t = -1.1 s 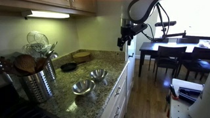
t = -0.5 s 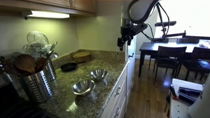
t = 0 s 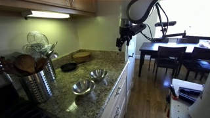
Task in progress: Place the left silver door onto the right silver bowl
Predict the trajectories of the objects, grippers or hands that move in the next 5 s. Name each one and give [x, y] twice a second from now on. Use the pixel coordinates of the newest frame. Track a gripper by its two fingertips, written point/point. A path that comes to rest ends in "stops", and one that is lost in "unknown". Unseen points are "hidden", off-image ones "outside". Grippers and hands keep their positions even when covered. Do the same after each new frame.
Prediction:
gripper: [127, 45]/[120, 50] [118, 49]/[112, 54] [109, 55]/[102, 60] [99, 61]/[93, 67] [97, 67]/[92, 73] [95, 71]/[90, 77] [92, 74]/[87, 79] [92, 76]/[87, 82] [92, 78]/[86, 84] stops

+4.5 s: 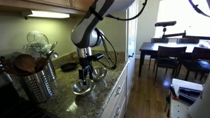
silver bowl: [84, 88] [84, 88] [84, 88] [83, 87] [82, 85] [82, 84] [85, 76] [90, 68] [95, 67] [99, 71] [100, 72]
gripper: [91, 79]/[86, 85] [90, 78]/[85, 84] [90, 81]/[85, 87] [88, 84]/[85, 88] [86, 85]/[85, 86] [86, 81]/[85, 82] [90, 71]/[90, 72] [96, 64]/[95, 64] [101, 64]/[100, 64] [105, 67]/[105, 67] [108, 67]/[105, 68]

